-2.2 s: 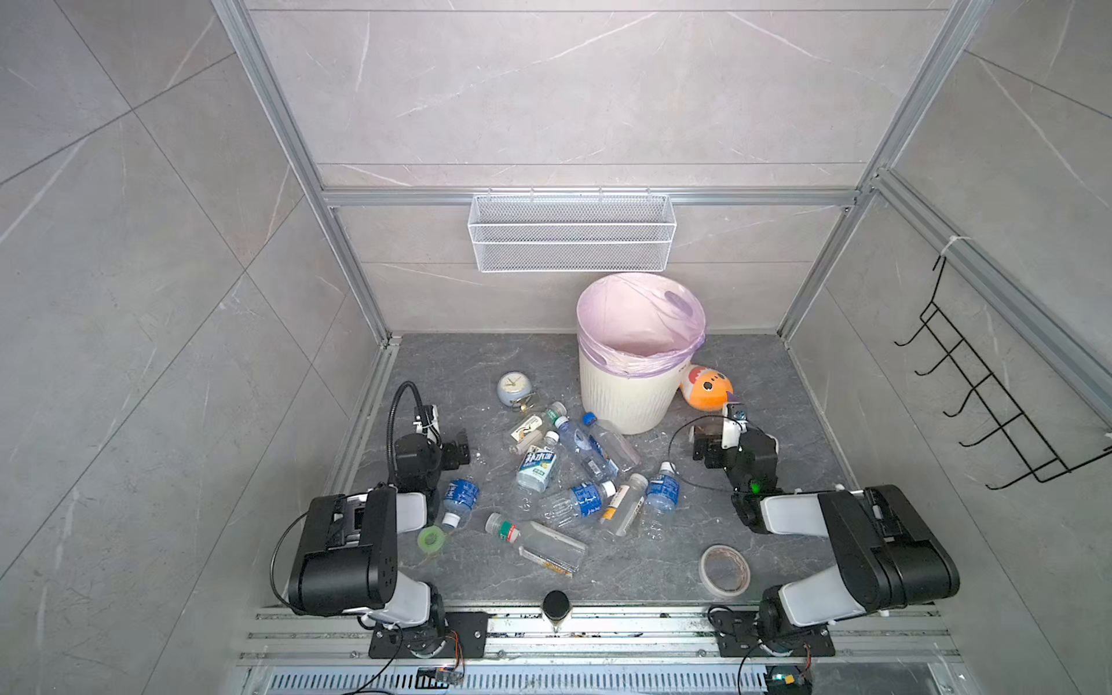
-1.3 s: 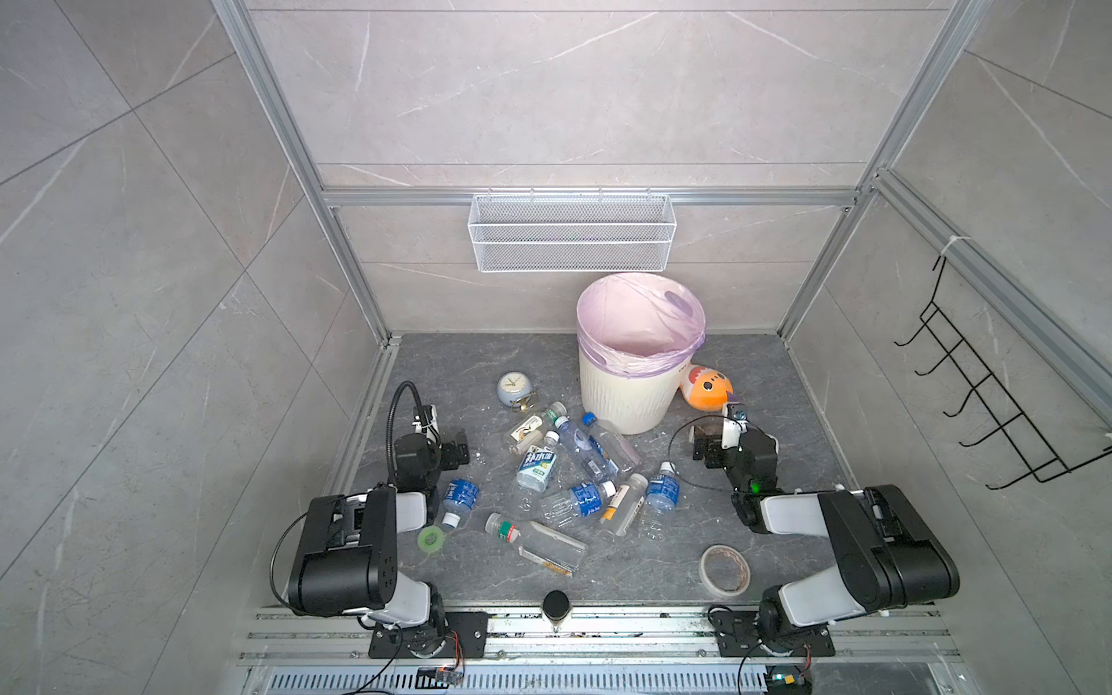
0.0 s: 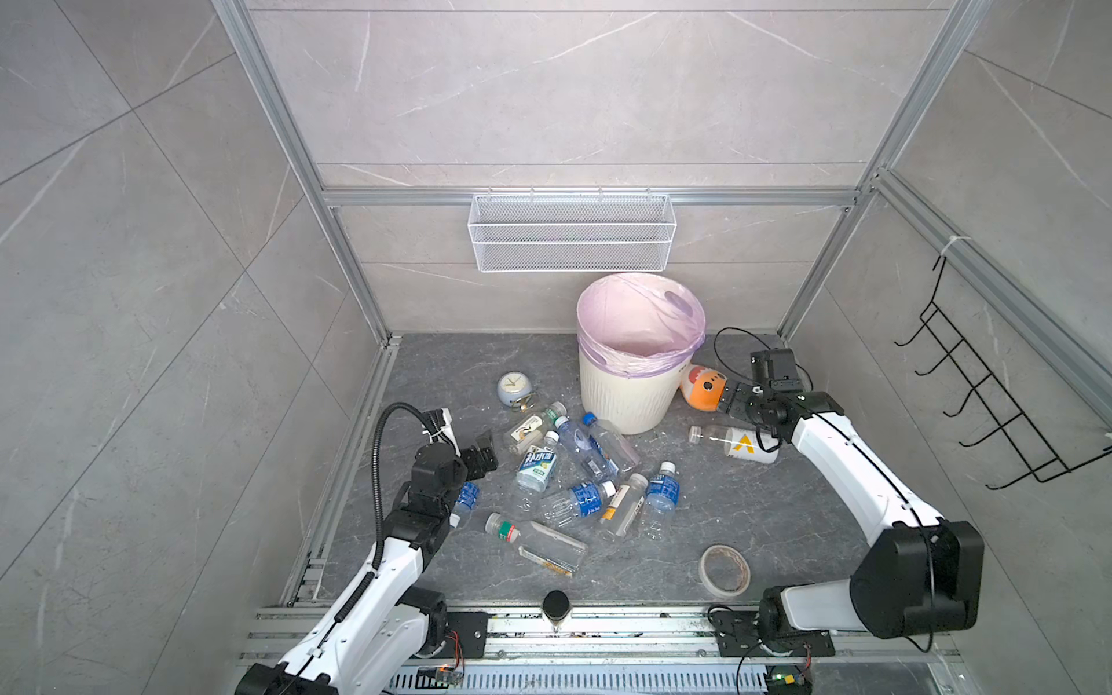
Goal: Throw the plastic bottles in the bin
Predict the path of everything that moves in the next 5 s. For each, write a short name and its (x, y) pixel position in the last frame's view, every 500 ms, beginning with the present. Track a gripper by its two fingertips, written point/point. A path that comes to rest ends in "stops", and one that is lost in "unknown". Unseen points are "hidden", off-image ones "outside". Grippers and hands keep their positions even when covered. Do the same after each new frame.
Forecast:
bottle with white and yellow label: (737, 443) (737, 443) (731, 445) (725, 449) (720, 453) (715, 456) (708, 456) (704, 460) (712, 456) (719, 453) (726, 393)
left gripper: (481, 436)/(493, 455) (485, 452)/(493, 473) (486, 453)/(494, 473) (487, 454)/(495, 473) stops
right gripper: (721, 407)/(731, 386) (738, 412)/(752, 389) (734, 420)/(749, 398) (723, 427)/(737, 404) (703, 433)/(714, 408) (691, 442)/(704, 421) (688, 451)/(709, 440) (688, 460)/(718, 460) (695, 460)/(725, 462) (702, 460)/(733, 464) (705, 402)/(740, 406)

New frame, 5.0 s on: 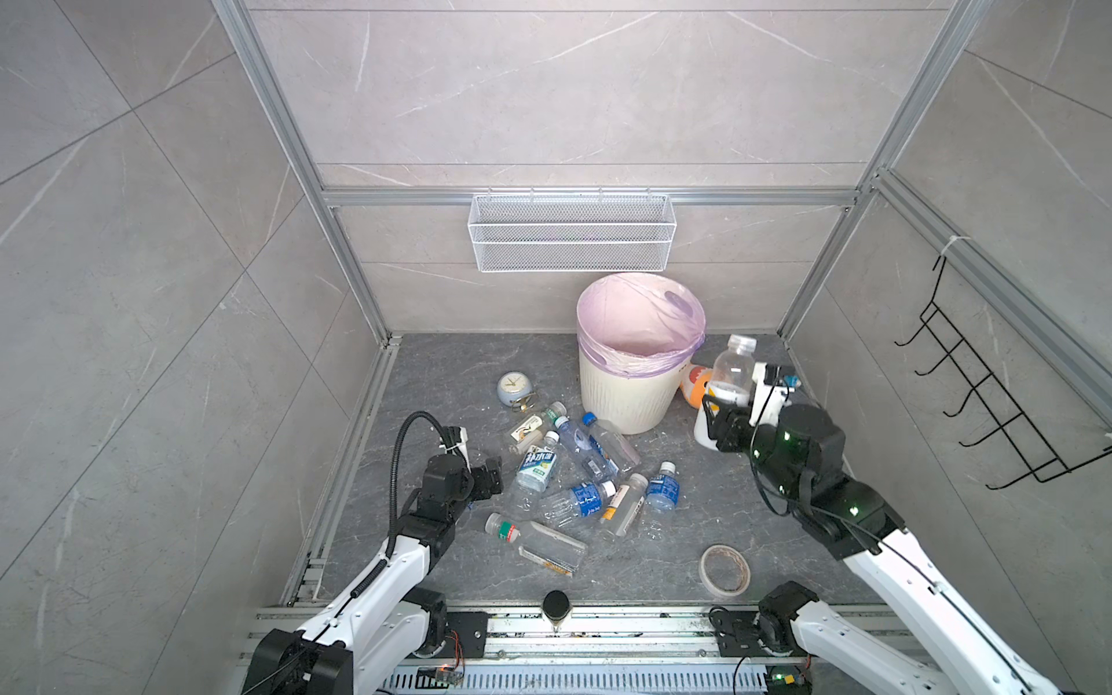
clear bottle with blue label: (473, 487) (473, 487) (473, 487) (473, 487) (473, 487) (473, 487) (475, 488) (478, 485) (478, 480) (478, 476) (489, 463)
left gripper: (492, 460)/(500, 478) (493, 459)/(500, 477) (493, 457)/(500, 476) (492, 445)/(499, 469) (494, 450)/(500, 476) (484, 461)/(497, 481) (467, 479)/(498, 483) (463, 481)/(497, 482) (462, 476)/(494, 476) (465, 470)/(492, 470) (476, 458)/(504, 458)
right gripper: (705, 405)/(742, 410) (691, 365)/(713, 353) (677, 326)/(685, 296) (675, 402)/(679, 374) (681, 445)/(685, 419) (681, 449)/(685, 422) (681, 458)/(685, 432) (681, 467)/(685, 441) (681, 472)/(685, 446) (676, 481)/(680, 455) (672, 488)/(675, 462)

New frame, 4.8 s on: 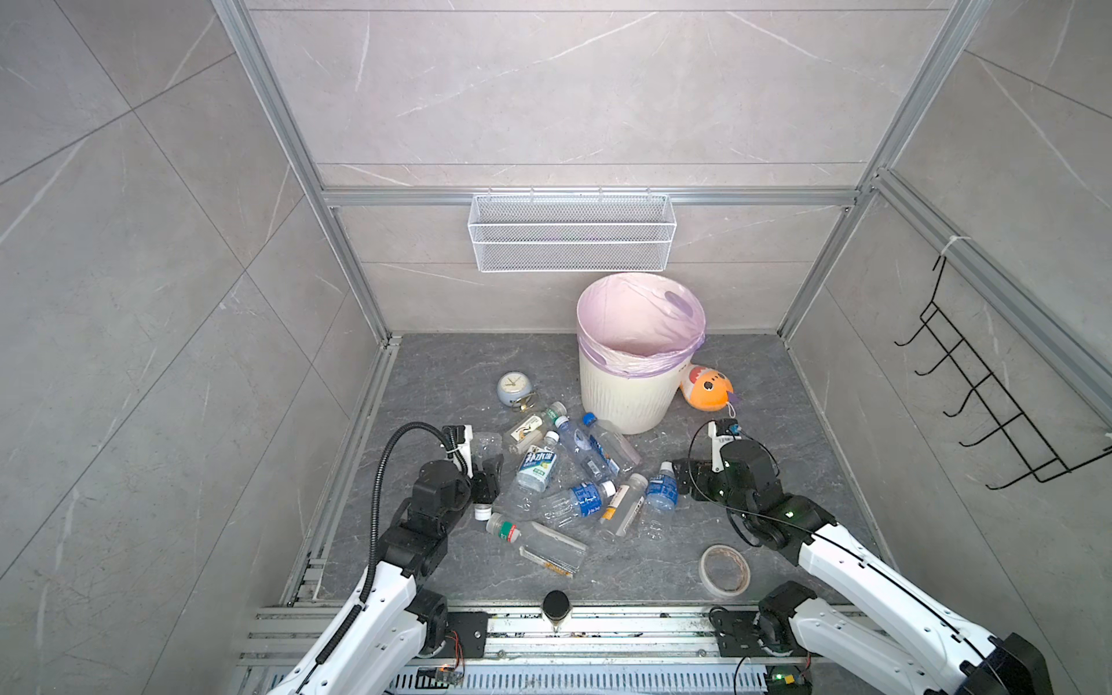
clear bottle with blue label: (485, 473) (497, 445) (579, 278) (634, 351) hidden hidden hidden hidden hidden hidden hidden
left gripper: (473, 466)/(500, 466) (483, 443)/(513, 443) (570, 269)/(599, 269) (593, 271)/(617, 273) (561, 333)/(583, 328) (543, 393)/(559, 403) (535, 442)/(555, 448) (528, 473)/(547, 475) (524, 486)/(543, 489) stops
right gripper: (672, 488)/(676, 462) (672, 488)/(674, 462) (674, 492)/(676, 464) (674, 493)/(675, 465) (670, 498)/(670, 471) (659, 503)/(659, 478) (649, 507)/(653, 482) (642, 506)/(653, 483) (644, 506)/(659, 487) (650, 502)/(675, 496) (659, 496)/(685, 495)

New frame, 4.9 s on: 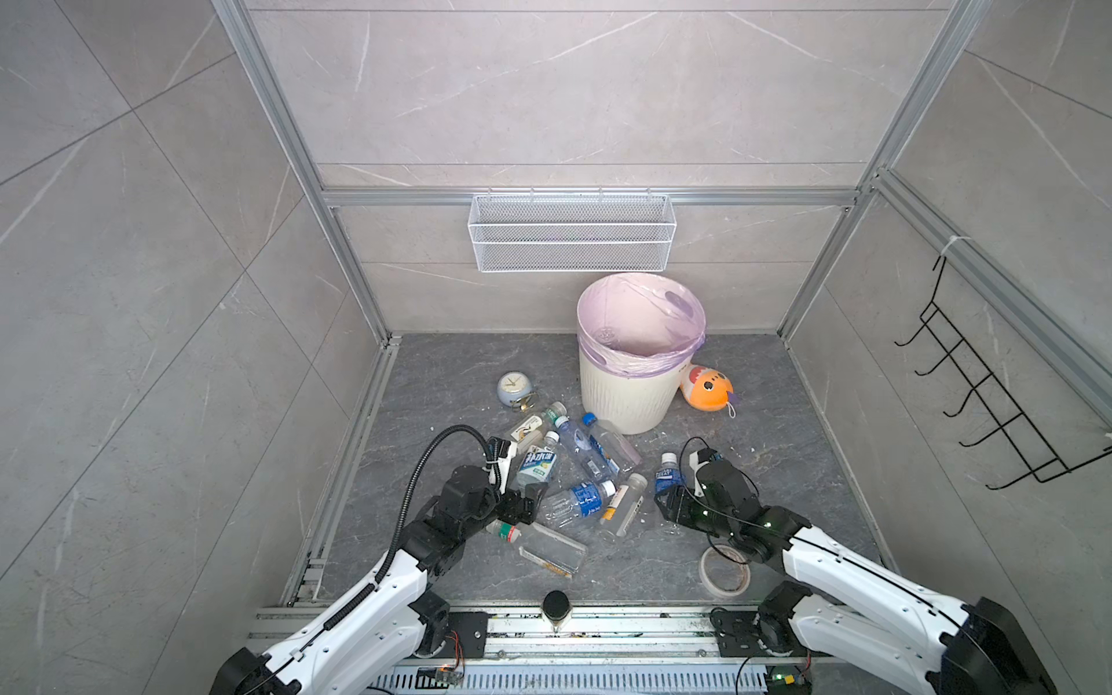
clear bottle with blue label: (669, 492) (678, 479) (683, 448) (678, 343) hidden hidden hidden hidden hidden hidden hidden
left gripper: (523, 490)/(542, 493) (523, 490)/(542, 493) (523, 490)/(542, 494) (523, 490)/(540, 495) (522, 489)/(539, 492) (523, 479)/(540, 482) (527, 466)/(544, 469) (530, 461)/(549, 468) (526, 466)/(551, 473) stops
right gripper: (657, 499)/(683, 497) (664, 488)/(693, 489) (669, 459)/(699, 463) (661, 358)/(694, 361) (648, 317)/(660, 292) (662, 356)/(663, 324) (679, 422)/(676, 393) (686, 481)/(683, 454) (685, 506)/(681, 480) stops

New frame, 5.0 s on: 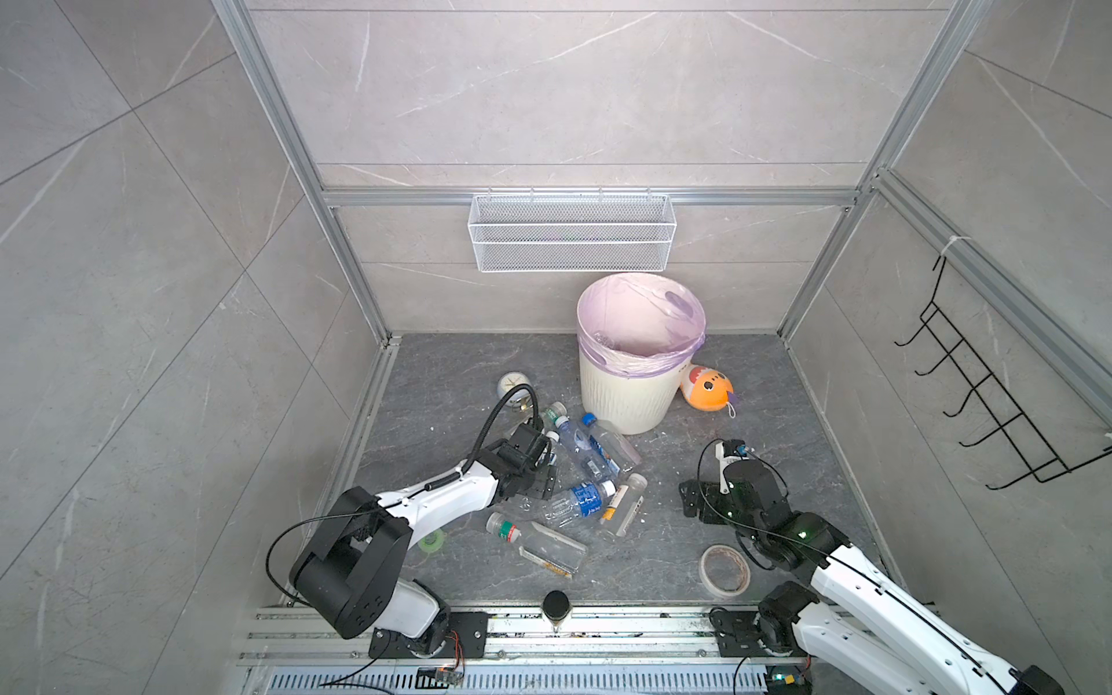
bottle with green, white and blue label: (535, 471) (535, 471) (534, 467) (545, 435) (564, 385) (583, 336) (616, 340) (638, 349) hidden hidden hidden
left gripper: (525, 466)/(554, 478) (525, 466)/(552, 477) (524, 463)/(549, 473) (533, 434)/(558, 445) (549, 391)/(575, 402) (565, 348)/(592, 360) (583, 322)/(610, 329) (586, 328)/(610, 333) (564, 376)/(585, 382) (545, 422)/(562, 431) (532, 466)/(550, 473)
right gripper: (685, 511)/(681, 485) (686, 511)/(682, 485) (686, 511)/(683, 485) (686, 511)/(683, 485) (686, 511)/(683, 485) (686, 511)/(683, 485) (686, 511)/(683, 485) (679, 512)/(676, 486) (662, 514)/(657, 489) (643, 517)/(639, 492) (618, 519)/(618, 495)

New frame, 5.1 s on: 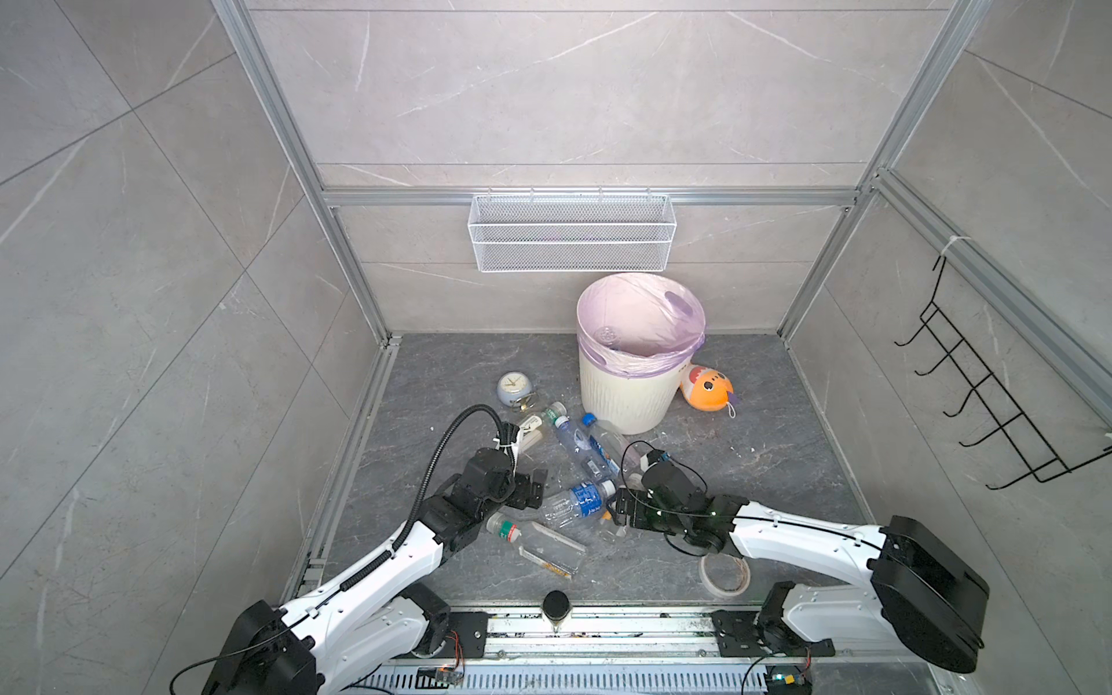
clear bottle with orange label: (624, 504) (624, 504) (626, 503) (634, 499) (646, 494) (659, 485) (672, 463) (675, 400) (657, 277) (642, 334) (632, 346)
right gripper: (613, 520)/(613, 495) (610, 512)/(625, 495) (614, 508)/(636, 499) (623, 503)/(647, 500) (635, 499)/(660, 498) (647, 490)/(674, 490) (659, 468)/(687, 470) (661, 408)/(689, 405) (651, 275)/(661, 245) (686, 321)/(684, 287) (686, 370)/(683, 341)

